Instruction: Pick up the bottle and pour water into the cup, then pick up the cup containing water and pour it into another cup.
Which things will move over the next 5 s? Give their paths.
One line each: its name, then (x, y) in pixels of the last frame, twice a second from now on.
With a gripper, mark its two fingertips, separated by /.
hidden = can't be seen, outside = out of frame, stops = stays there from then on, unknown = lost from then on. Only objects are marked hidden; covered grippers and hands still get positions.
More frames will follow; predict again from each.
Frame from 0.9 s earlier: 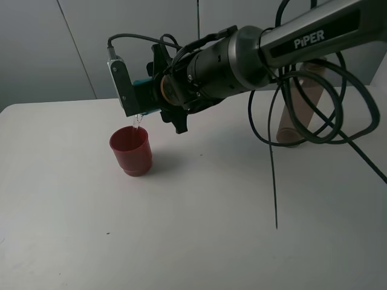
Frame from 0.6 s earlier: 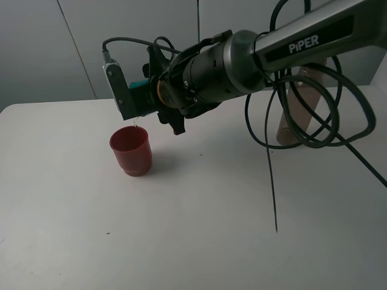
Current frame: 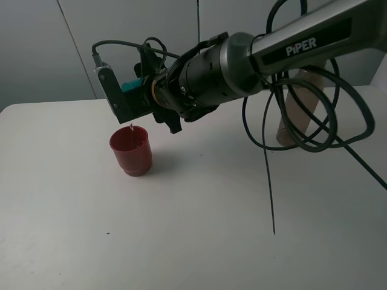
teal translucent cup: (137, 98) (136, 100) (136, 101) (135, 102) (136, 98) (149, 75) (178, 95) (191, 100) (203, 121) (207, 133) (209, 136)
black robot gripper: (152, 114)/(139, 77) (153, 113)/(137, 78) (154, 113)/(135, 79) (154, 112)/(133, 80) (154, 109)/(135, 78) (153, 97)/(159, 67) (168, 115)/(195, 99) (178, 114)/(208, 107) (190, 130)/(219, 125) (194, 140)/(223, 136) (191, 138)/(229, 133)

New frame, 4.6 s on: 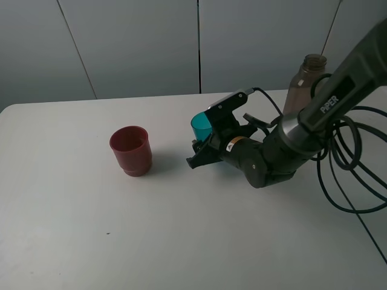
black robot gripper: (194, 143)/(223, 138) (189, 136)/(231, 131) (184, 130)/(239, 123) (184, 111)/(241, 104) (186, 89)/(241, 82) outside outside outside outside outside outside

